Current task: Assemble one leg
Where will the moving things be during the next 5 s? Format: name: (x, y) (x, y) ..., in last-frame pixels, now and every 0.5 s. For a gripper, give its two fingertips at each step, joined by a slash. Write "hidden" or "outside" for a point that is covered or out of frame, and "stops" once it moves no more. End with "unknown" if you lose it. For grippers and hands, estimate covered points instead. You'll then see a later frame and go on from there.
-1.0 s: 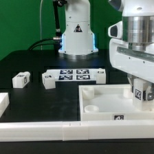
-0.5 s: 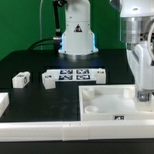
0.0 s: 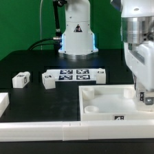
white table leg: (145, 95) (145, 95) (144, 95) (141, 95) (141, 95) (144, 95) stops
gripper: (140, 91)/(150, 101) (132, 93)/outside (126, 96)/outside (134, 97)/(147, 97) (136, 96)/(147, 99) (141, 95)/(147, 99) (142, 95)/(146, 99) (134, 93)/outside (131, 95)/outside (128, 97)/outside (137, 97)/(149, 97)

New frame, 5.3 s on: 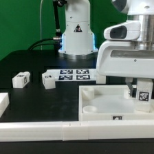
white table leg: (144, 95) (144, 95) (144, 96) (144, 96) (144, 96) (144, 96) (143, 96) (142, 96) (137, 95) (128, 94) (122, 93)
white square tabletop: (116, 103) (117, 103) (117, 103) (116, 103) (116, 103) (116, 103) (115, 103) (114, 102) (111, 101) (106, 100) (102, 99)
gripper: (138, 96)/(151, 97) (139, 95)/(150, 99) (141, 95)/(146, 99) (138, 93)/(151, 102) (134, 95)/outside (128, 97)/outside (128, 98)/outside (135, 98)/(148, 98) (130, 96)/(142, 99) (112, 92)/(120, 97) (107, 89)/(126, 100)

